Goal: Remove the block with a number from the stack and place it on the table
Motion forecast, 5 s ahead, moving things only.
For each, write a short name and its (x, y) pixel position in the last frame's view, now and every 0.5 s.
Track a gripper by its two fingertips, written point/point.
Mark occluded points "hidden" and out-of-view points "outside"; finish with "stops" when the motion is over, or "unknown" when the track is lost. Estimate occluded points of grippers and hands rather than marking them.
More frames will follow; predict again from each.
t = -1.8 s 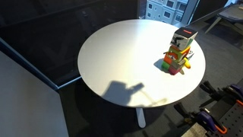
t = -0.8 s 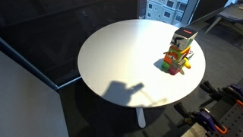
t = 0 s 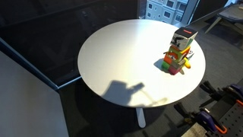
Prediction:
gripper: outside outside outside outside (199, 0)/(181, 7) (203, 6)/(187, 13) (204, 9)/(190, 16) (204, 10)/(190, 16) (203, 12)/(189, 19) (203, 17)/(192, 24) (198, 21)/(186, 28)

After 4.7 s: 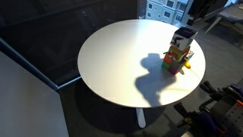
black and white number block: (184, 38) (184, 38) (184, 39) (183, 39) (183, 39) (182, 36) (182, 33) (179, 41) (177, 50) (176, 52) (176, 52)
gripper: (202, 18)/(190, 25) (196, 22)/(184, 29) (192, 27)/(181, 34) (192, 30)/(181, 37) (189, 33)/(182, 37) (188, 31)/(185, 33) (185, 27)/(183, 29) (181, 34)/(178, 36) (180, 45)/(178, 47) (180, 47)/(178, 48) (180, 47)/(177, 49)

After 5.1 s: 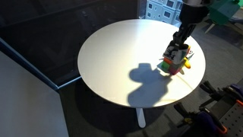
black and white number block: (176, 52) (170, 57) (164, 62) (160, 66) (160, 68) (159, 71) (159, 73) stops
gripper: (179, 48)/(177, 49) (174, 51)/(172, 53) (167, 57)/(165, 59) (162, 62)/(160, 64) (160, 64)/(158, 66) (162, 67)/(160, 68) (161, 70)/(159, 71) (164, 68)/(156, 73) (168, 65)/(156, 72) (169, 59)/(156, 66) (167, 47)/(153, 53)

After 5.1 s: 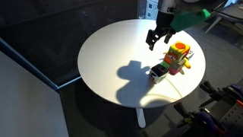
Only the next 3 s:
gripper: (166, 43)/(151, 49) (164, 34)/(149, 40) (171, 25)/(153, 32) (181, 16)/(160, 23) (192, 5)/(169, 12) outside/(179, 1) outside

